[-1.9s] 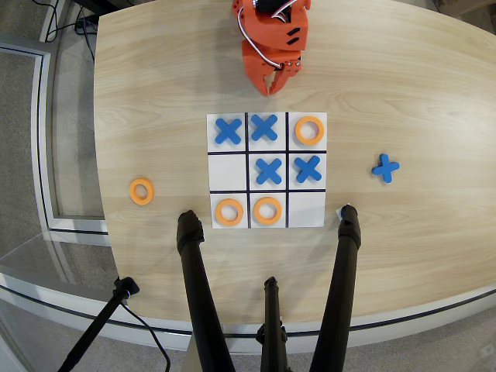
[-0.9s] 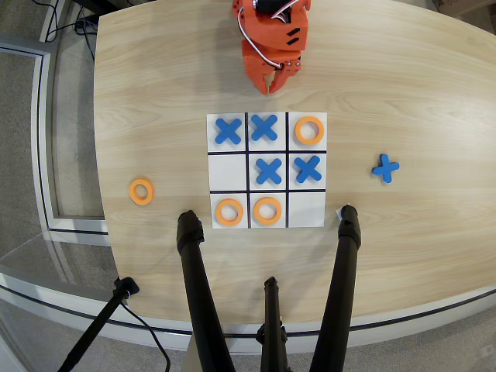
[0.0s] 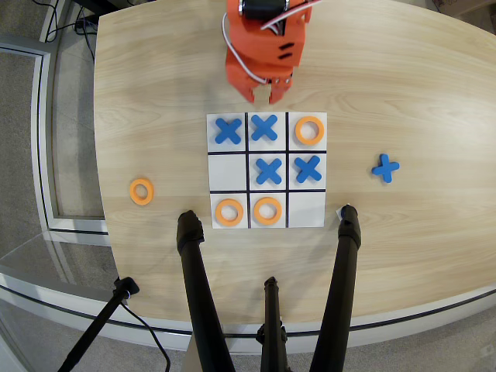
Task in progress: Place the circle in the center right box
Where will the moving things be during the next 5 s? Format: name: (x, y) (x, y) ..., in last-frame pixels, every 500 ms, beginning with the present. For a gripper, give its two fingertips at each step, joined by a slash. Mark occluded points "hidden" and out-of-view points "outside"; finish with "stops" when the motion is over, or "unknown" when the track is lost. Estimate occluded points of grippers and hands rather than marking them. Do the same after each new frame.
gripper: (254, 103)/(266, 104) (202, 161)/(229, 171) (147, 195)/(170, 209) (153, 193)/(173, 207) (162, 184)/(181, 196) (164, 182)/(184, 194) (165, 180)/(183, 191) (165, 181)/(178, 189) (166, 179)/(166, 179) (191, 177)/(191, 177) (231, 158)/(231, 158)

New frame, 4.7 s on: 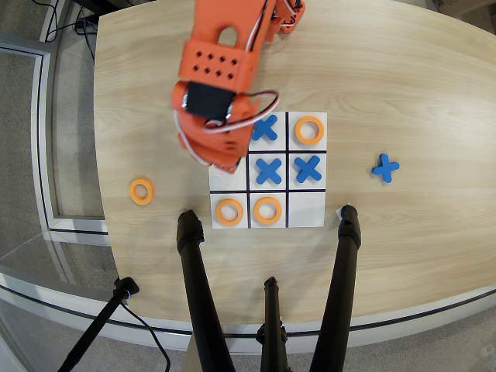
gripper: (213, 164)/(213, 164) (231, 160)/(231, 160) (232, 160)/(253, 166) (228, 159)/(248, 166) (214, 175)/(231, 184) (179, 185)/(195, 197) (164, 192)/(177, 204) (157, 196)/(170, 207) (155, 187)/(168, 198) (161, 184)/(161, 185) (187, 185)/(187, 185)

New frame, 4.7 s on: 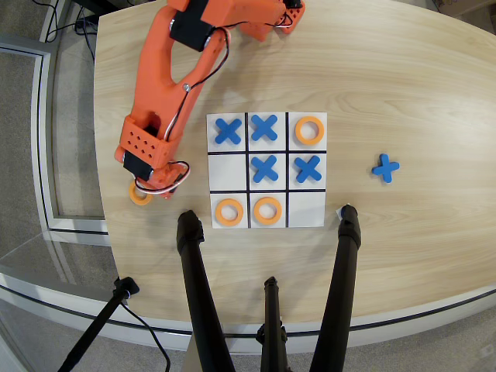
gripper: (168, 175)/(168, 175) (205, 183)/(205, 183) (233, 164)/(233, 164) (232, 166)/(232, 166) (229, 167)/(241, 171) (217, 166)/(228, 171) (159, 188)/(183, 205) (131, 205)/(151, 223) (135, 201)/(154, 217) (135, 193)/(153, 208) (143, 185)/(159, 197)

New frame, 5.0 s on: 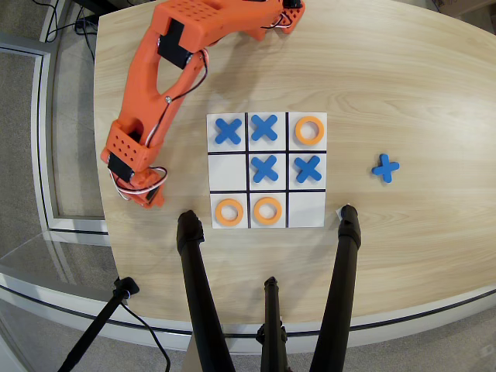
orange ring: hidden hidden hidden (215, 161) (223, 162) (228, 169) (228, 172) hidden hidden hidden (229, 171)
gripper: (143, 185)/(159, 197) (146, 184)/(148, 186) (174, 193)/(177, 195) (226, 166)/(229, 167) (235, 168)/(238, 169) (238, 172)/(241, 173) (238, 174)/(248, 179) (223, 191)/(237, 198) (203, 159)/(218, 168) (227, 121)/(228, 121) (232, 105)/(232, 105)

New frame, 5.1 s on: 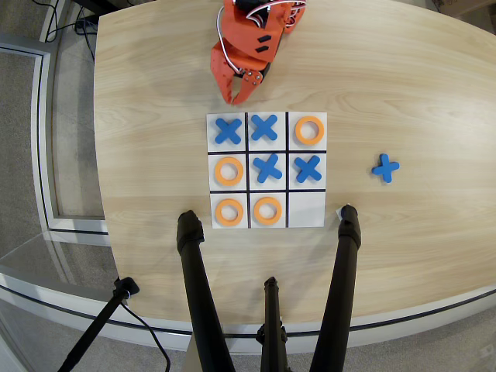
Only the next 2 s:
gripper: (232, 103)/(232, 103) (208, 68)/(208, 68) (192, 18)/(192, 18) stops

